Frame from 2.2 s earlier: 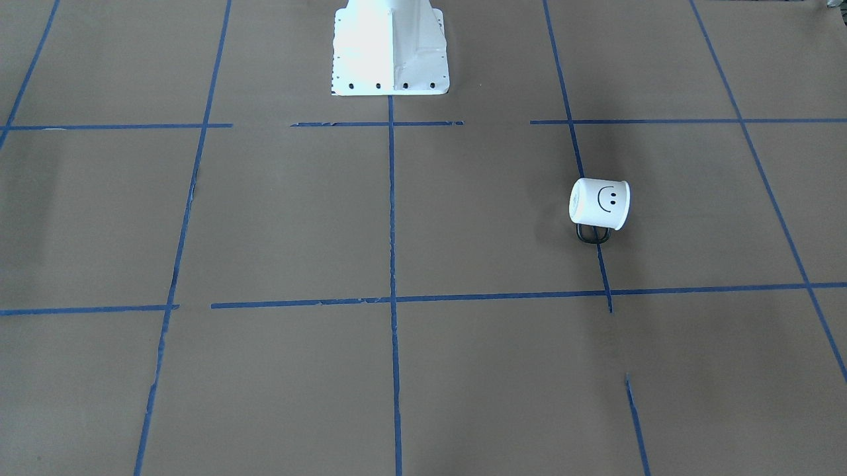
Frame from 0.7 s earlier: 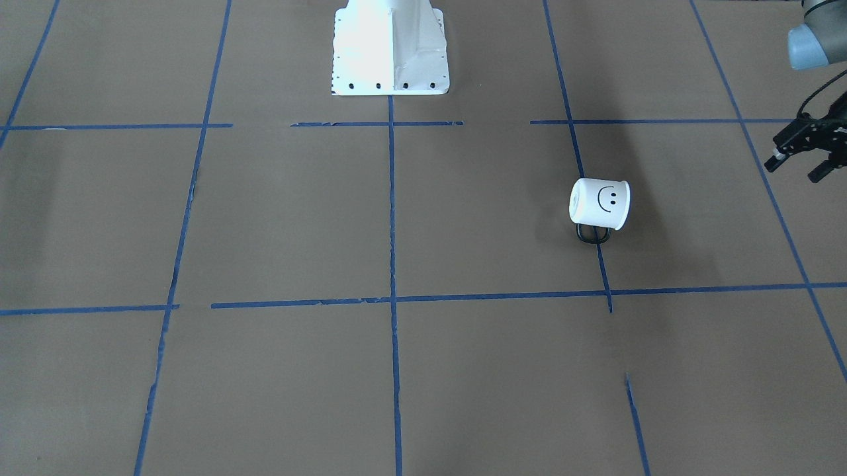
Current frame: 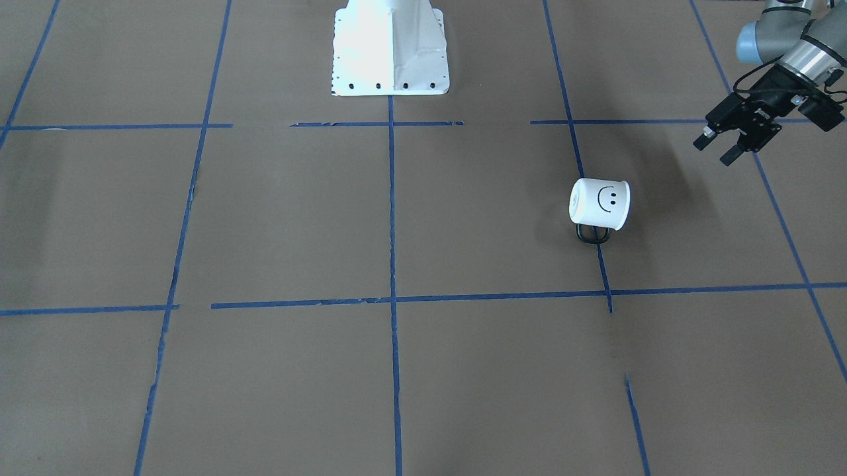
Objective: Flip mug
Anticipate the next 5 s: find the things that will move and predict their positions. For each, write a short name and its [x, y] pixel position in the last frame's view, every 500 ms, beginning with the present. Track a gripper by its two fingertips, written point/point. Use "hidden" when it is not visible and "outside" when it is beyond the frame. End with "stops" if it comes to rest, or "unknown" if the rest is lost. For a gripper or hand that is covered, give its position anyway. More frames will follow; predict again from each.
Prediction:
white smiley mug with black handle: [598, 208] [598, 208] [598, 208] [598, 208] [598, 208] [588, 205] [557, 202] [515, 212] [474, 222] [436, 230] [408, 232]
robot's left gripper: [721, 165]/[696, 150] [660, 180]/[643, 153] [636, 189]/[624, 158] [630, 202]/[618, 172] [618, 206]/[608, 178] [597, 197]/[592, 183] [560, 182]/[560, 180] [535, 192]/[535, 191] [480, 212]/[478, 212] [415, 232]/[412, 232] [386, 234]/[383, 235]

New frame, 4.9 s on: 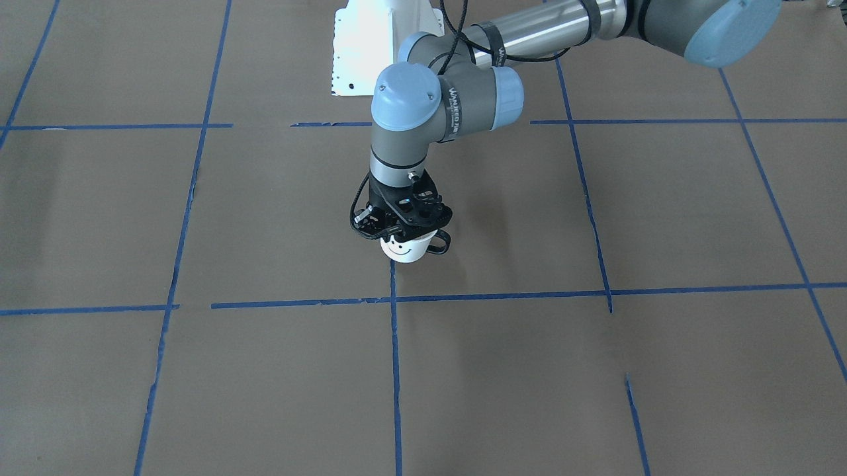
white smiley mug with black handle: [409, 234] [407, 225] [404, 216] [402, 209] stops
robot's left gripper: [389, 238]/[386, 239] [380, 215]/[376, 216] [398, 196]/[362, 204] [532, 198]/[478, 198] [761, 221]/[701, 212] outside outside outside stops

